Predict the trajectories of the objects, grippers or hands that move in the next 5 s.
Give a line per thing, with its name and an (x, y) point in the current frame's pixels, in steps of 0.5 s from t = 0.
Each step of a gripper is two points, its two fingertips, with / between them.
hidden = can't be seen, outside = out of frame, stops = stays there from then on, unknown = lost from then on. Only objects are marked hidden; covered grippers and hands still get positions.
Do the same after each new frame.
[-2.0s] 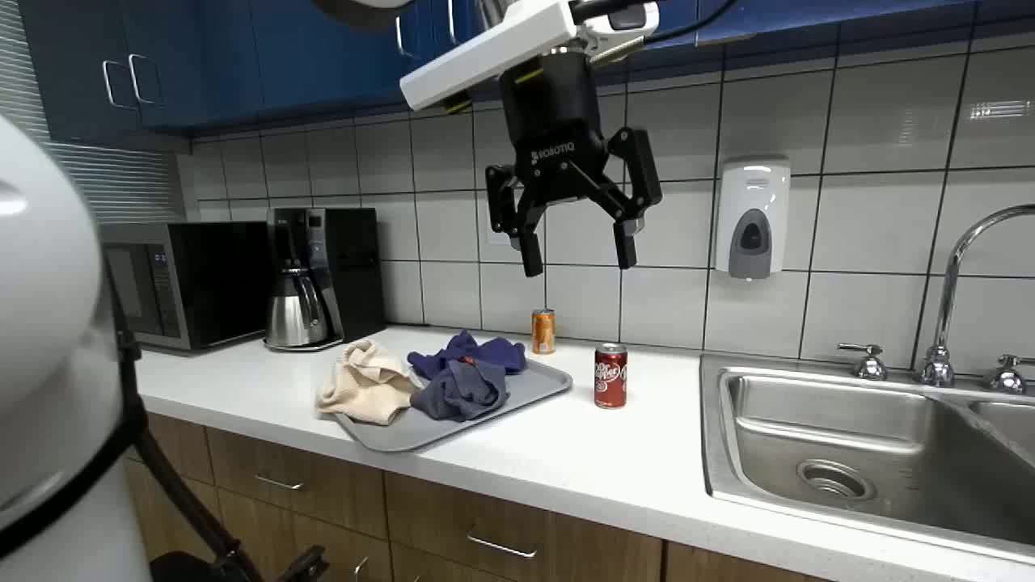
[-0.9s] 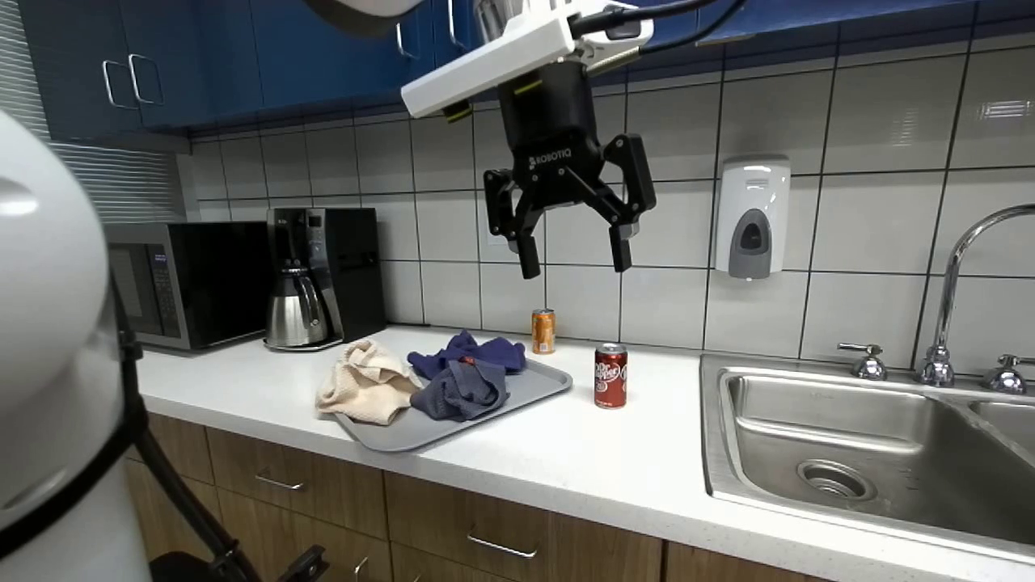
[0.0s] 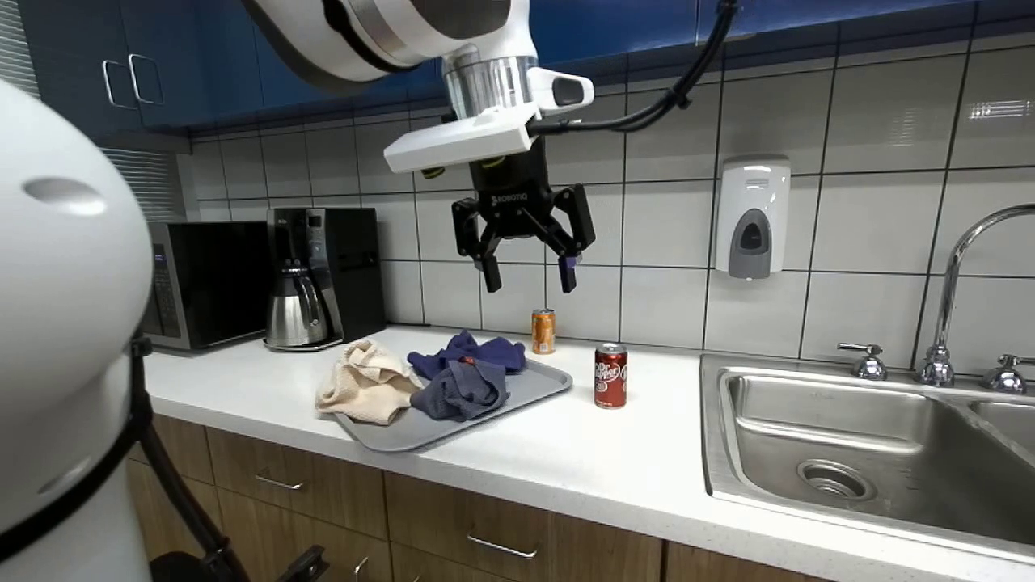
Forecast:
gripper: (570, 289)/(499, 291) (527, 304)/(466, 304) (495, 318)/(443, 316) (494, 330)/(447, 326) (493, 339)/(448, 335) (488, 351)/(446, 348) (481, 366)/(440, 364) (485, 381)/(445, 379) (487, 394)/(448, 391) (482, 399)/(456, 396) (476, 397)/(469, 396)

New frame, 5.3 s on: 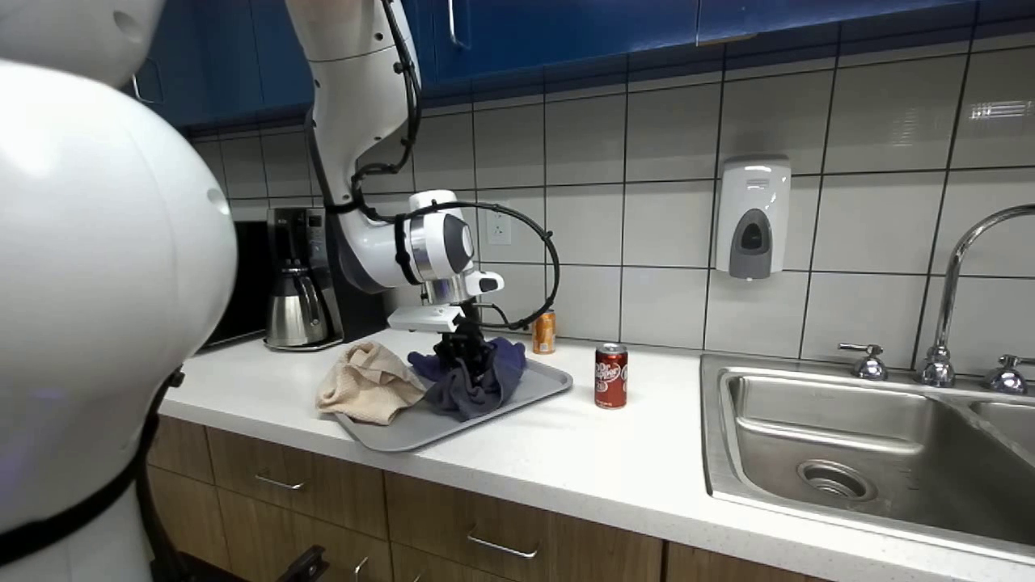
gray towel with red loop: (469, 386) (477, 380) (498, 378) (509, 381) (529, 390) (552, 401) (574, 413) (592, 427) (602, 434) stops
gripper: (477, 393)/(471, 392) (478, 380)/(472, 379) (487, 370)/(481, 370) (498, 366)/(492, 365) (518, 370)/(513, 369) (545, 380)/(539, 378) (562, 396)/(556, 395) (581, 413)/(576, 411) (591, 425)/(585, 423) (600, 420)/(573, 411) (594, 396)/(557, 386)

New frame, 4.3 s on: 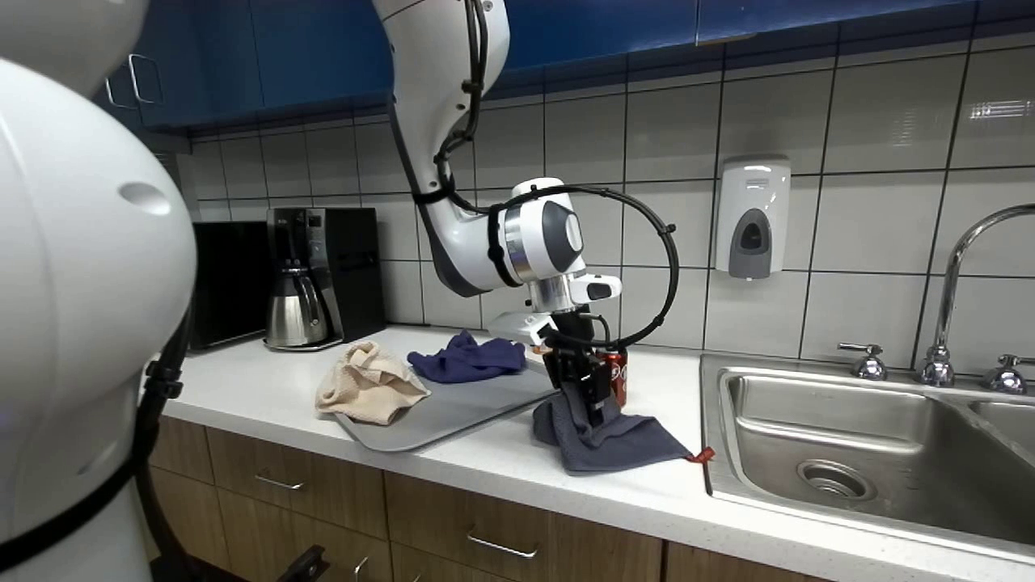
gripper: (597, 424)/(577, 417) (599, 405)/(562, 395) (580, 376)/(544, 367) (554, 356)/(518, 349) (529, 338)/(495, 330) (511, 330)/(478, 322) (496, 326)/(464, 319) (483, 331)/(450, 326) (470, 331)/(438, 327) stops

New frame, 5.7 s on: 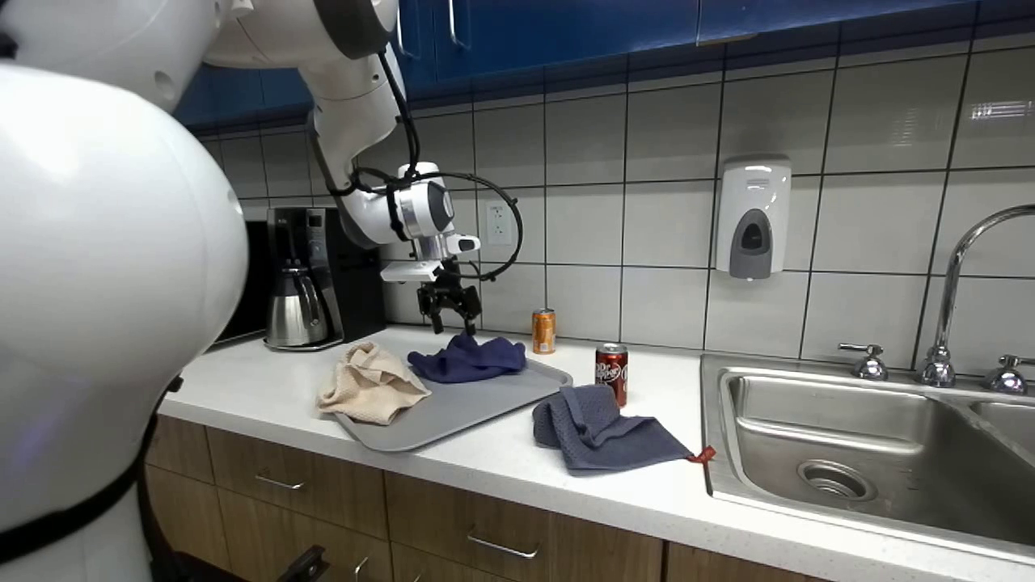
dark blue cloth: (467, 359) (468, 360) (469, 360) (470, 360) (473, 360) (478, 360) (485, 360) (494, 360) (515, 359) (536, 358) (555, 356)
gripper: (472, 334)/(440, 333) (482, 346)/(451, 345) (486, 351)/(455, 350) (488, 356)/(458, 355) (491, 363)/(465, 361) (483, 363)/(474, 362) (484, 362)/(481, 362) (500, 360)/(498, 359) (524, 355)/(521, 355) (543, 351)/(540, 351) (560, 346)/(558, 346)

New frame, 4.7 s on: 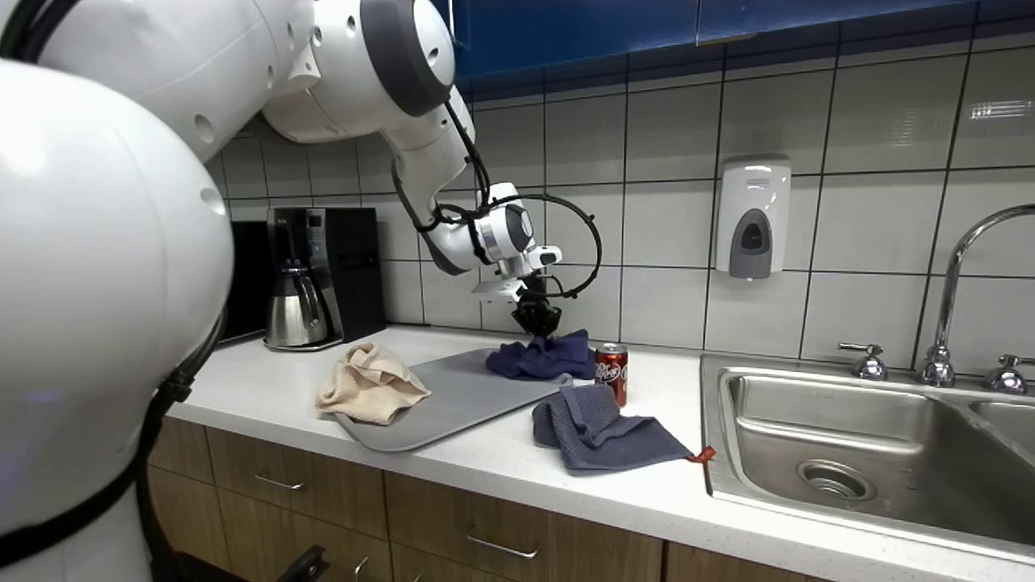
dark blue cloth: (543, 357) (561, 356) (587, 357) (596, 359) (606, 362) stops
gripper: (549, 349)/(546, 349) (566, 345)/(563, 344) (587, 345)/(585, 345) (605, 348)/(602, 347) (607, 352)/(604, 352) (610, 347)/(593, 343) (599, 342)/(575, 337) (579, 334)/(556, 329) (548, 328)/(526, 324) (519, 332)/(498, 329) (495, 339)/(473, 336)

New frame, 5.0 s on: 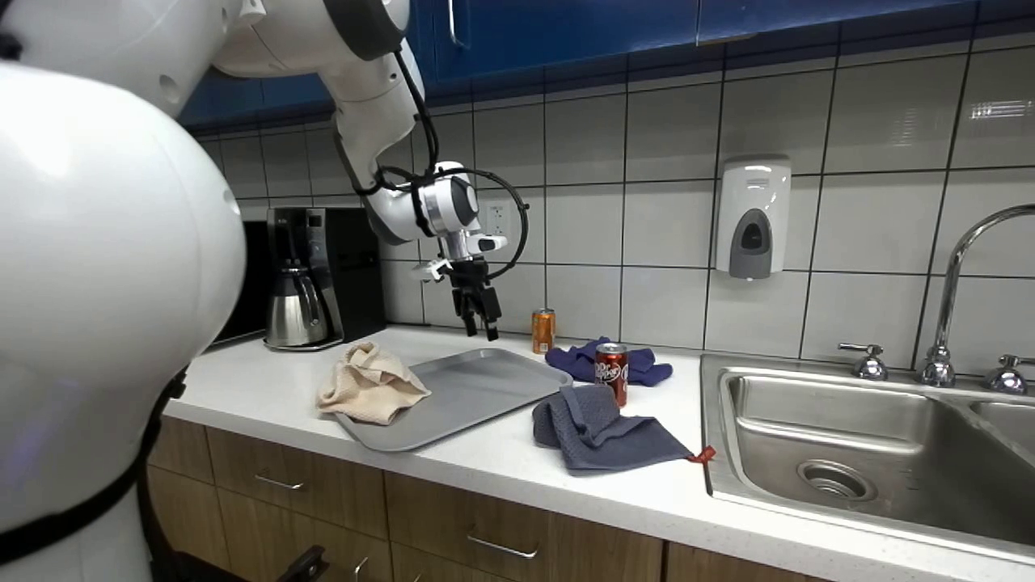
gripper: (495, 339)/(473, 336) (471, 342)/(448, 338) (470, 342)/(447, 339) (470, 343)/(447, 339) (461, 339)/(437, 335) (456, 339)/(431, 333) (451, 342)/(421, 337) (441, 344)/(409, 340) (424, 345)/(390, 341) (417, 350)/(382, 346) (404, 354)/(367, 351)

